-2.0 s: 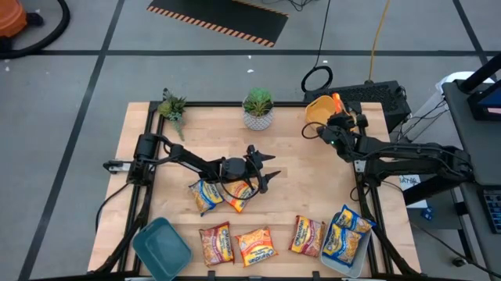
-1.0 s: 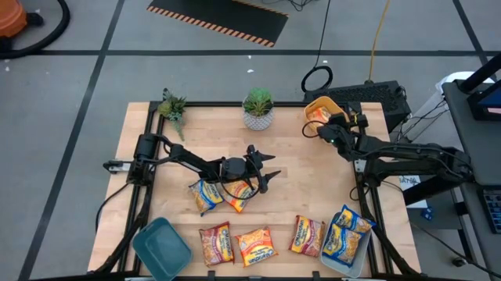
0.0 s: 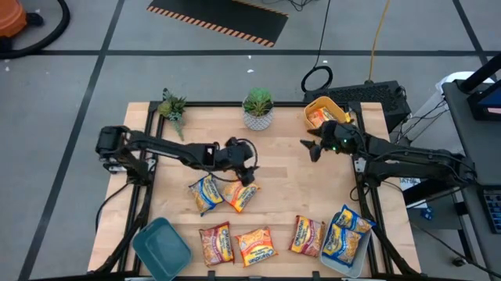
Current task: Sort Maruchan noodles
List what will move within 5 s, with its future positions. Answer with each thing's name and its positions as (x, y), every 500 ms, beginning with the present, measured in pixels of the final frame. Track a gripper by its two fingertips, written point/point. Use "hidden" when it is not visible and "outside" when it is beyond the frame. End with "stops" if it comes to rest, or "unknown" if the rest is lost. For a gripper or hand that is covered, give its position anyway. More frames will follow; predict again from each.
robot's left gripper: (252, 154)/(258, 167) (227, 159)/(232, 172) (216, 169)/(221, 182) (217, 169)/(221, 184) (215, 172)/(213, 187) (207, 158)/(210, 172) (207, 167)/(209, 180) (209, 167)/(212, 178) (213, 170)/(214, 182) (213, 175)/(213, 181) (215, 179)/(215, 182)
robot's right gripper: (300, 138)/(307, 130) (296, 151)/(300, 142) (295, 169)/(298, 161) (295, 186)/(298, 177) (293, 190)/(295, 181) stops

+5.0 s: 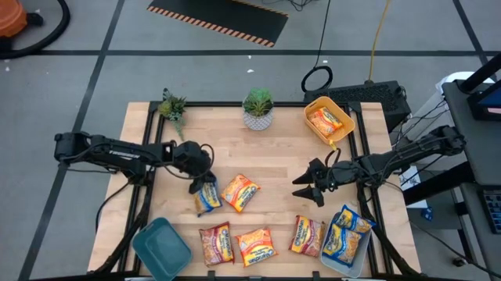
blue noodle packet: (206, 196) (206, 197) (212, 187) (218, 177) (220, 168) (224, 168) (239, 177) (242, 175) (243, 175) (250, 180) (276, 193)
robot's left gripper: (215, 179)/(215, 182) (216, 182)/(216, 182) (216, 175)/(216, 175) (218, 167)/(218, 167) (219, 162)/(219, 162) (222, 163)/(222, 163) (243, 174)/(243, 174) (245, 176)/(245, 176) (244, 176)/(244, 176) (245, 177)/(245, 187) (244, 174)/(245, 186)
robot's right gripper: (292, 193)/(292, 183) (292, 193)/(292, 183) (286, 176)/(287, 166) (247, 195)/(251, 180) (234, 193)/(241, 177) (232, 191)/(240, 173) (232, 190)/(241, 172) (239, 182)/(246, 168) (244, 179)/(248, 170) (253, 184)/(255, 176) (277, 200)/(278, 191)

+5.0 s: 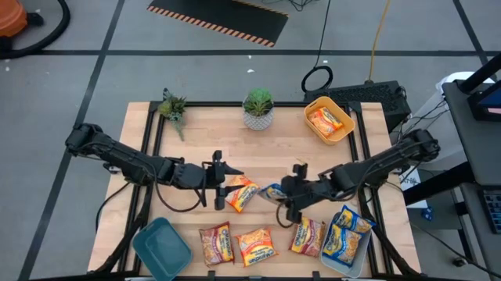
blue noodle packet: (276, 193) (304, 209) (323, 231) (352, 244) (366, 252) (358, 252) (351, 252) (346, 253) stops
robot's right gripper: (277, 200)/(278, 191) (305, 217)/(306, 209) (322, 239)/(323, 230) (355, 246)/(358, 238) (355, 265)/(357, 258) (352, 261)/(352, 254) (355, 251)/(356, 238) (354, 240)/(355, 227) (355, 237)/(358, 225) (357, 244)/(359, 234) (360, 241)/(360, 240)

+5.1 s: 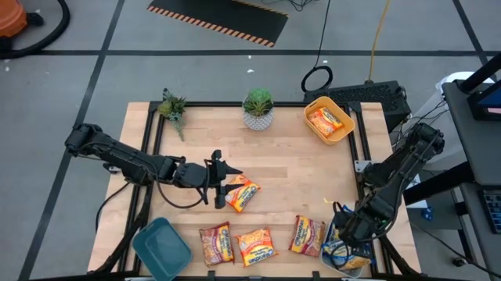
robot's right gripper: (361, 240)/(361, 240) (372, 237)/(372, 237) (360, 232)/(360, 231) (345, 228)/(346, 221) (303, 211)/(303, 203) (274, 193)/(275, 186) (266, 194)/(265, 187) (261, 191)/(261, 184) (259, 193)/(258, 186) (255, 191)/(256, 185) (255, 188)/(255, 181)

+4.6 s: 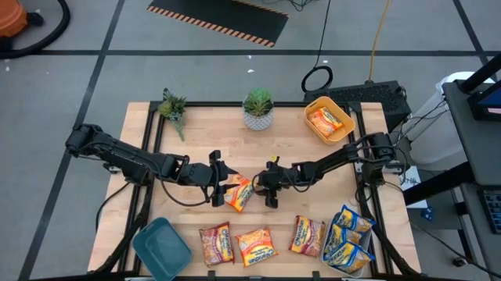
orange noodle packet: (239, 192) (238, 192) (238, 192) (242, 191) (250, 192) (257, 194) (259, 197) (259, 200) (261, 199) (264, 196) (265, 191)
robot's left gripper: (238, 173)/(239, 184) (238, 173)/(239, 184) (238, 173)/(240, 184) (238, 173)/(240, 184) (243, 173)/(244, 185) (250, 172)/(253, 189) (254, 185)/(252, 202) (255, 191)/(253, 202) (255, 193)/(253, 200) (257, 191)/(256, 198) (259, 186)/(259, 193)
robot's right gripper: (255, 192)/(256, 185) (254, 187)/(254, 181) (253, 185)/(253, 184) (251, 183)/(251, 183) (255, 186)/(255, 186) (258, 185)/(258, 185) (260, 192)/(260, 192) (261, 193)/(261, 193) (261, 192)/(261, 192) (268, 186)/(268, 179) (272, 191)/(274, 177)

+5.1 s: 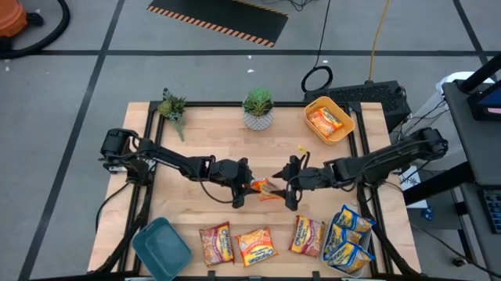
orange noodle packet: (265, 190) (262, 187) (263, 186) (263, 184) (265, 182) (285, 150) (303, 126) (317, 117) (324, 115) (327, 116) (329, 117)
robot's left gripper: (260, 185)/(259, 192) (259, 183)/(259, 190) (259, 183)/(259, 189) (259, 182)/(259, 190) (254, 179)/(254, 193) (241, 173)/(242, 188) (241, 175)/(241, 190) (241, 177)/(241, 191) (239, 185)/(239, 201) stops
robot's right gripper: (270, 191)/(272, 177) (263, 185)/(266, 171) (264, 183)/(265, 175) (264, 181)/(265, 175) (269, 178)/(269, 173) (288, 147)/(290, 142) (305, 121)/(307, 118) (320, 112)/(323, 108) (323, 113)/(326, 110) (326, 112)/(333, 103) (329, 108)/(338, 100)

